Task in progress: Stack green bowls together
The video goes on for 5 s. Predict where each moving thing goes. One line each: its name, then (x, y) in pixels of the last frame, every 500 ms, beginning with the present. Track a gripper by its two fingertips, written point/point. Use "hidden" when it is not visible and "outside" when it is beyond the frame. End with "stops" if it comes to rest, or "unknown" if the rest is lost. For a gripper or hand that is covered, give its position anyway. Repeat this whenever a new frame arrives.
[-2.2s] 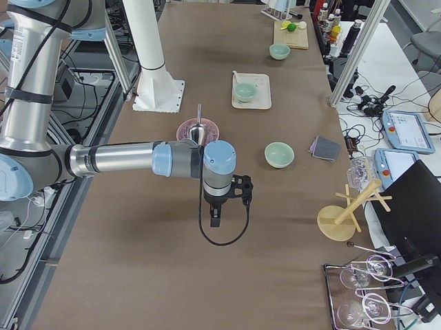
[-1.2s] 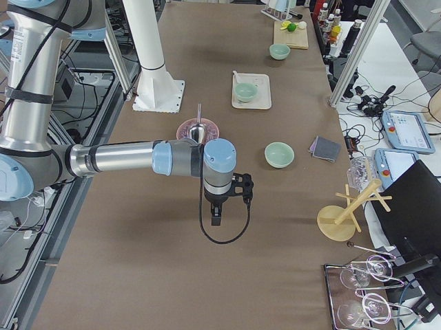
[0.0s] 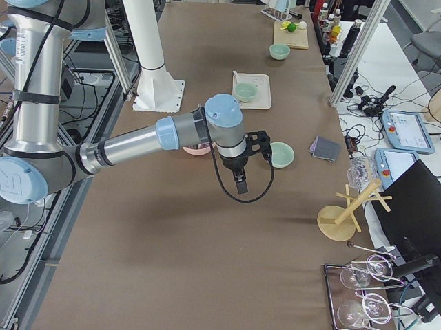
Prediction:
robot's left gripper: outside (271, 5)/(267, 10) (273, 24)/(271, 30) (275, 35)/(274, 42) (277, 39)/(277, 44) (278, 41)/(278, 44) stops
robot's right gripper: (238, 169)/(243, 191) (249, 159)/(252, 181) (256, 153)/(258, 173) (266, 148)/(267, 165) (268, 147)/(270, 164) stops

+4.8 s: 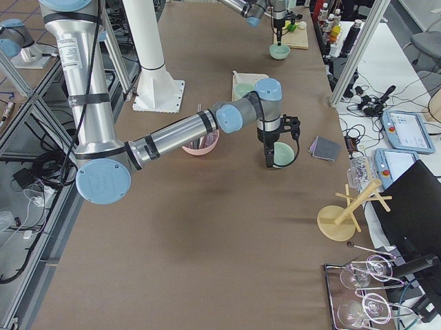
green bowl: (279, 52) (279, 50) (280, 47) (280, 45) (265, 59) (250, 72) (242, 80) (241, 84) (243, 84) stops
robot's left gripper: (278, 44)/(278, 45) (279, 44)/(279, 45) (280, 44)/(280, 44) (279, 39)/(279, 39) (262, 51)/(262, 52) (247, 67)/(247, 67) (239, 75)/(239, 75) (240, 77)/(240, 77) stops

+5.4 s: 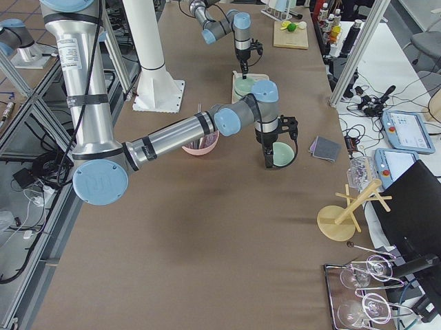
robot's left gripper: (244, 78)/(244, 78) (245, 81)/(245, 81) (245, 81)/(245, 82) (245, 82)/(245, 82) (245, 82)/(246, 83) (245, 80)/(247, 84) (250, 62)/(251, 70) (267, 25)/(264, 32) (263, 2)/(261, 9) outside/(256, 7) outside/(256, 7)
robot's right gripper: (268, 149)/(270, 167) (268, 149)/(270, 167) (268, 150)/(270, 167) (268, 149)/(270, 167) (268, 149)/(270, 167) (268, 149)/(270, 167) (268, 145)/(271, 162) (265, 141)/(267, 158) (267, 146)/(266, 161) (277, 156)/(276, 168) (278, 159)/(277, 167)

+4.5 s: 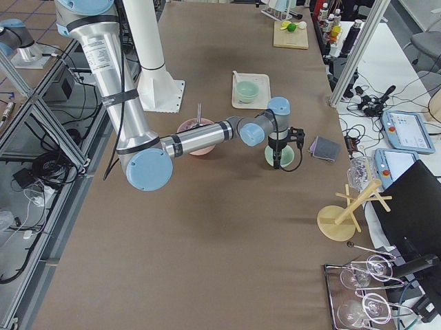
green bowl: (279, 155) (279, 155) (279, 155) (279, 155) (279, 155) (279, 151) (280, 141) (274, 121) (258, 89) (253, 81) (251, 82)
robot's right gripper: (277, 157)/(277, 168) (277, 159)/(277, 167) (276, 161)/(275, 168) (275, 162)/(274, 169) (275, 164)/(274, 169) (274, 164)/(274, 168) (275, 162)/(275, 163) (278, 129)/(278, 130) (257, 93)/(257, 94) (246, 85)/(246, 85) (247, 87)/(247, 87)

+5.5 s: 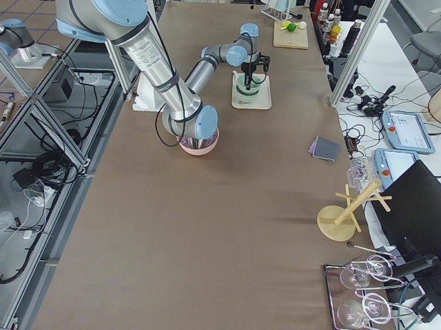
robot's left gripper: (253, 2)/(251, 8) (253, 2)/(251, 8) (253, 1)/(251, 8) (253, 1)/(251, 8) (253, 2)/(251, 8) (253, 2)/(251, 8) (253, 2)/(251, 8) (252, 2)/(250, 9) (251, 3)/(249, 10) (248, 4)/(247, 10) (244, 3)/(242, 9)
robot's right gripper: (248, 89)/(248, 90) (247, 91)/(247, 91) (246, 93)/(246, 93) (245, 93)/(244, 94) (245, 93)/(245, 94) (246, 94)/(246, 95) (246, 91)/(245, 95) (252, 83)/(249, 95) (267, 97)/(265, 110) (280, 137)/(281, 153) (265, 188)/(268, 208)

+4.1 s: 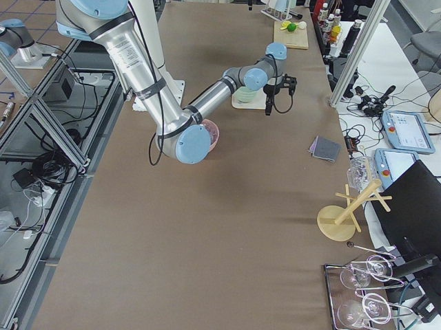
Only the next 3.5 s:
robot's left gripper: (251, 3)/(249, 10) (247, 4)/(246, 11) (243, 0)/(241, 6) outside stops
robot's right gripper: (272, 105)/(270, 119) (279, 150)/(282, 167) (258, 198)/(261, 219) (231, 223)/(231, 247) (228, 222)/(227, 246) stops

